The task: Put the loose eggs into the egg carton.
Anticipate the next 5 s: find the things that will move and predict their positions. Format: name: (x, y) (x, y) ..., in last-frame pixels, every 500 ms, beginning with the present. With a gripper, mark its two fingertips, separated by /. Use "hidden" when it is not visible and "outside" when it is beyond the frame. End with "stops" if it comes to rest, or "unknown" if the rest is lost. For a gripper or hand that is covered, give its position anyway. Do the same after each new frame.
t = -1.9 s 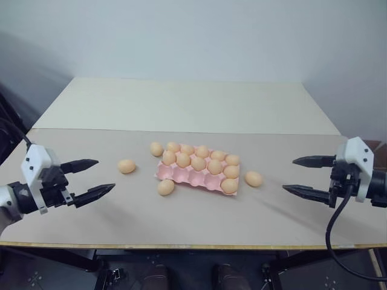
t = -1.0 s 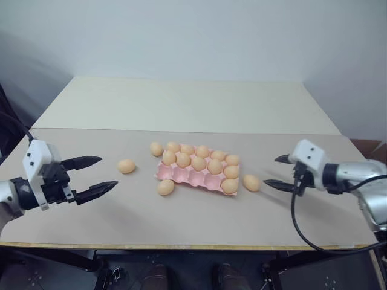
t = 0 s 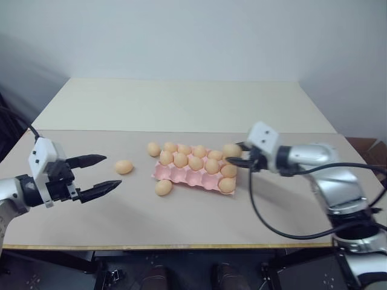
brown egg: (232, 152) (215, 176) (213, 181) stops
brown egg: (166, 187) (166, 187) (166, 187) (166, 187) (166, 187) (166, 188) (177, 183) (190, 177) (196, 177) stops
left gripper: (107, 157)/(122, 181) (108, 157)/(123, 180) (106, 157)/(120, 181) (115, 160)/(128, 184) (148, 177)/(164, 196) (162, 181)/(175, 193) (177, 172)/(189, 185) (193, 161)/(205, 177) (176, 156)/(191, 176) (120, 155)/(137, 176) (89, 156)/(108, 175)
right gripper: (234, 145)/(226, 159) (218, 159)/(209, 182) (258, 156)/(248, 181) (282, 160)/(273, 188) (284, 159)/(275, 187) (282, 158)/(273, 187) (283, 157)/(272, 186) (284, 155)/(272, 184) (283, 155)/(271, 184) stops

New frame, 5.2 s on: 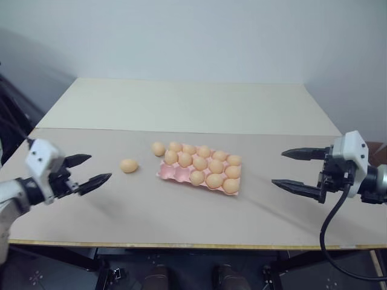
brown egg: (129, 166) (133, 161) (139, 154) (164, 158) (179, 170) stops
left gripper: (92, 156)/(112, 174) (119, 147)/(135, 160) (138, 145)/(151, 156) (167, 146)/(177, 160) (169, 152)/(181, 171) (106, 151)/(123, 169) (97, 155)/(117, 172) (135, 132)/(154, 138) (158, 132)/(174, 137) (154, 134)/(169, 138) (151, 138)/(166, 142)
right gripper: (281, 154)/(272, 181) (280, 152)/(270, 180) (282, 153)/(271, 181) (284, 152)/(272, 181) (287, 151)/(273, 179) (287, 151)/(275, 178) (286, 150)/(274, 178) (284, 150)/(273, 178) (287, 149)/(273, 178) stops

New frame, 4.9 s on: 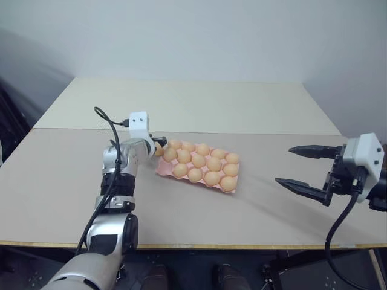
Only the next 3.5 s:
brown egg: (157, 149) (153, 147) (145, 136) (154, 143) (167, 155) (163, 167) stops
left gripper: (152, 137)/(166, 140) (148, 141)/(161, 144) (141, 135)/(153, 138) (151, 139)/(161, 148) (166, 149)/(174, 160) (155, 143)/(166, 161) (121, 142)/(135, 162) (112, 152)/(128, 174)

